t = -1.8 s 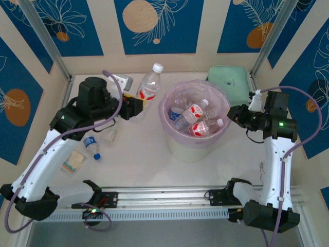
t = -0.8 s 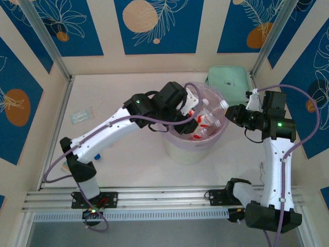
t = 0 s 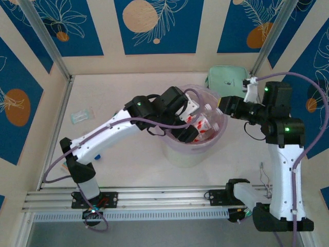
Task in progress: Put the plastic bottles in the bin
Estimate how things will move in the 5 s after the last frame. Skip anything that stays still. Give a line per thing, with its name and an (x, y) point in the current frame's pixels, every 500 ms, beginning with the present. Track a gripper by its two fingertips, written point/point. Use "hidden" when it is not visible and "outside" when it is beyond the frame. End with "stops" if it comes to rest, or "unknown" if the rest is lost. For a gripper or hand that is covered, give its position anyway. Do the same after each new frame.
large red-label bottle: (200, 126) (196, 125) (194, 124) stops
green-and-white-label bottle: (111, 127) (111, 127) (111, 127) (111, 127) (111, 127) (111, 127) (112, 128) (111, 101) (125, 89) (163, 101) (181, 97)
robot's left gripper: (182, 123)/(194, 135) (177, 121)/(186, 128) (178, 122)/(186, 127) (173, 108)/(186, 117) (124, 90)/(144, 98) (104, 123)/(122, 125) (107, 127)/(119, 127) (107, 118)/(116, 118) (129, 90)/(137, 94) (167, 103)/(171, 109) (165, 98)/(176, 110)
robot's right gripper: (219, 101)/(225, 103) (202, 112)/(205, 113) (199, 110)/(202, 111) (195, 102)/(202, 103) (202, 93)/(212, 94) (214, 102)/(227, 105) (215, 106)/(228, 110) (216, 105)/(229, 108) (205, 92)/(213, 92) (177, 86)/(188, 82) (186, 78)/(191, 77)

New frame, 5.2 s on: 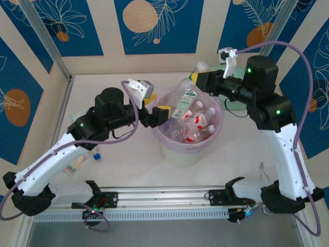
green-and-white-label bottle: (185, 94) (184, 102) (181, 111) stops
blue-label Pepsi bottle: (91, 145) (91, 145) (91, 145) (91, 145) (91, 145) (91, 145) (91, 145) hidden hidden (143, 97) (166, 101)
robot's left gripper: (157, 97)/(170, 108) (148, 101)/(164, 110) (151, 105)/(169, 115) (154, 102)/(172, 112) (127, 103)/(148, 112) (75, 150)/(97, 145) (80, 158)/(96, 148) (89, 151)/(97, 147) (95, 136)/(104, 132) (135, 108)/(141, 111) (153, 112)/(157, 116)
robot's right gripper: (195, 75)/(200, 74) (197, 87)/(201, 89) (192, 98)/(196, 100) (199, 92)/(212, 94) (189, 100)/(197, 99) (204, 89)/(218, 89) (214, 91)/(227, 93) (216, 91)/(229, 93) (212, 89)/(222, 91) (184, 86)/(196, 85) (166, 89)/(177, 87)

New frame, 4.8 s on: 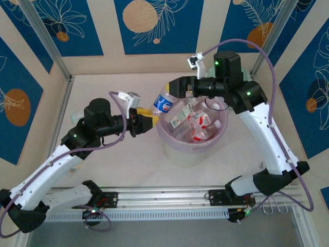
large red-label bottle: (197, 122) (197, 122) (197, 122) (198, 125) (198, 128) (199, 128) (199, 128) (201, 129) (202, 130) (202, 130) (196, 128)
green-and-white-label bottle: (180, 112) (180, 112) (181, 112) (184, 114) (187, 116) (187, 115) (187, 115) (188, 116) (187, 116) (187, 116) (185, 114)
blue-label Pepsi bottle: (164, 102) (170, 98) (193, 78) (198, 88) (203, 97) (202, 97) (202, 97) (197, 102) stops
robot's left gripper: (152, 113)/(156, 117) (151, 104)/(161, 111) (151, 105)/(166, 108) (152, 111)/(168, 113) (154, 111)/(169, 112) (155, 111)/(170, 112) (155, 111)/(170, 112) (156, 110)/(171, 111) stops
robot's right gripper: (167, 87)/(180, 85) (175, 85)/(182, 84) (200, 68)/(210, 66) (192, 76)/(202, 72) (205, 89)/(215, 89) (209, 90)/(225, 93) (212, 83)/(218, 84) (213, 101)/(215, 101) (210, 96)/(219, 98) (225, 108)/(233, 110) (216, 112)/(222, 114)

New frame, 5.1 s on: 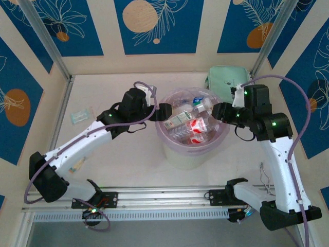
large red-label bottle: (195, 127) (197, 128) (199, 131) (199, 131) (200, 131) (200, 132) (184, 122) (175, 115) stops
green-and-white-label bottle: (185, 114) (185, 116) (186, 117) (186, 117) (187, 118) (185, 119) (167, 114) (157, 111) stops
blue-label Pepsi bottle: (196, 101) (194, 102) (192, 103) (191, 101) (192, 102) (192, 102) (169, 95) (155, 93) stops
bin with purple liner: (191, 127) (191, 127) (191, 127) (192, 126) (191, 126) (191, 126) (171, 119) (160, 116) stops
robot's left gripper: (155, 108)/(171, 109) (154, 109)/(169, 110) (153, 109)/(169, 110) (153, 109)/(169, 110) (148, 102)/(166, 105) (116, 108)/(136, 108) (99, 123)/(119, 120) (88, 127)/(108, 124) (87, 131)/(106, 129) (93, 121)/(112, 121) (93, 119)/(112, 118)
robot's right gripper: (214, 111)/(221, 112) (204, 97)/(218, 97) (201, 98)/(211, 99) (200, 95)/(210, 96) (223, 93)/(243, 98) (209, 121)/(225, 127) (190, 109)/(204, 115) (205, 87)/(222, 91) (217, 122)/(234, 126) (215, 118)/(233, 121) (212, 117)/(229, 118)

